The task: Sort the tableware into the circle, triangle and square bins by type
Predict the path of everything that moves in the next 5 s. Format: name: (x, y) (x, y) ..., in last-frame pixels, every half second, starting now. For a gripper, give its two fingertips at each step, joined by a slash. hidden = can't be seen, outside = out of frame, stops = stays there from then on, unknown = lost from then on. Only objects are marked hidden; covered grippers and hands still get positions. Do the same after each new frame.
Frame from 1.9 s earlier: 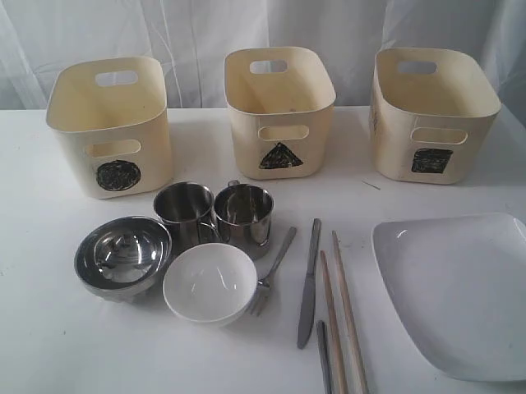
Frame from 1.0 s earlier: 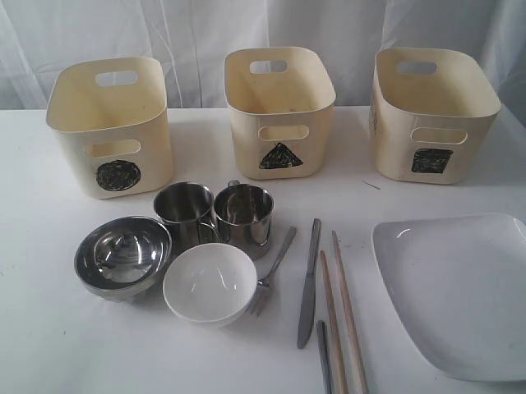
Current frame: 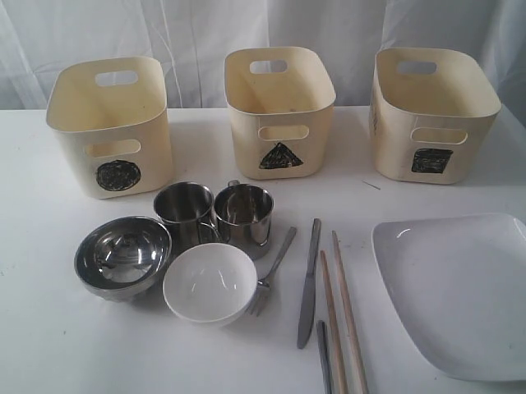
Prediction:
steel bowl: (123, 258) (123, 258) (123, 258) (123, 258) (123, 258) (120, 256) (116, 256) (113, 249) (101, 140) (93, 60) (102, 95)
robot's left gripper: outside (2, 198)/(6, 198) (33, 185)/(79, 181) (72, 181)/(118, 177) (79, 206)/(123, 208) (85, 223)/(128, 224) (101, 223)/(118, 222) (95, 213)/(103, 213) (55, 42)/(66, 43) outside (90, 45)/(101, 45)

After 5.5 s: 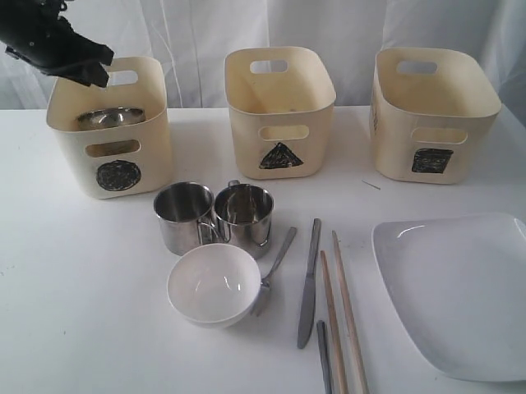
white bowl: (214, 285) (214, 285) (214, 285) (214, 285) (214, 285) (214, 286) (214, 289) (214, 273) (180, 139) (134, 79) (115, 82)
robot's left gripper: (98, 25)/(119, 25) (77, 18)/(98, 16) (180, 178)/(201, 181) (176, 194)/(213, 199) (177, 196)/(214, 202) (186, 218)/(222, 223) (204, 224)/(238, 231) (217, 218)/(225, 219) (176, 60)/(187, 62) outside (113, 29)/(121, 29)

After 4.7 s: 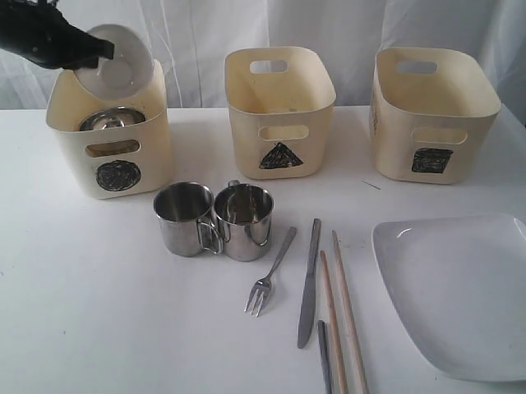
white bowl: (114, 62) (116, 94) (109, 126) (109, 126) hidden (109, 126) (109, 126) hidden hidden (109, 126) (109, 126)
steel mug: (186, 219) (186, 219) (186, 219) (186, 219) (186, 219) (186, 219) (186, 219) (186, 219) (174, 196) (121, 93) (87, 58)
steel mug: (243, 221) (243, 221) (243, 221) (243, 221) (243, 221) (243, 221) (243, 221) (243, 221) (259, 222) stops
robot's left gripper: (95, 2)/(104, 2) (103, 33)/(112, 34) (91, 50)/(119, 52) (114, 25)/(137, 21) (161, 111)/(184, 109) (151, 123)/(178, 125) (165, 147)/(198, 149) (190, 158)/(217, 162) (190, 149)/(196, 150) outside outside

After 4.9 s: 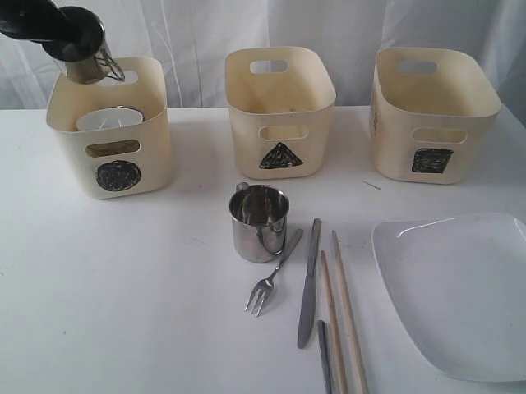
steel mug: (80, 46) (108, 105) (107, 115) (107, 116) (107, 117) hidden hidden (107, 117) stops
steel mug: (259, 222) (259, 222) (259, 222) (259, 222) (259, 222) (259, 222) (259, 222) (247, 185) (108, 53) (106, 86) (126, 116)
robot's left gripper: outside (107, 29)/(118, 33) outside (179, 76)/(201, 83) (210, 120)/(248, 124) (247, 131)/(288, 138) (250, 155)/(286, 162) (256, 102)/(265, 104) outside (87, 7)/(96, 8) (94, 37)/(121, 38)

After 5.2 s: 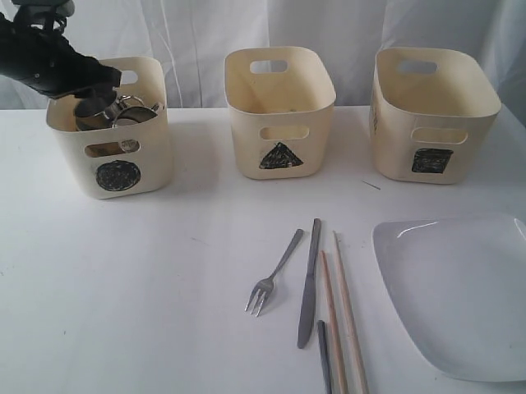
robot's left gripper: (89, 28)/(119, 28) outside outside outside outside outside outside outside outside outside outside

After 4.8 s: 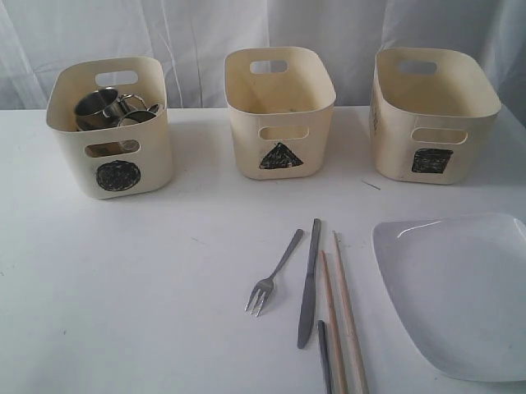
steel mug: (135, 131) (135, 131) (135, 131) (134, 133) (132, 139) (130, 143) stops
robot's right gripper: outside outside outside outside outside (395, 208)/(410, 204) (293, 218)/(327, 215) (269, 258)/(305, 262) (257, 261)/(293, 268) (259, 267)/(294, 276) (259, 270)/(291, 278)

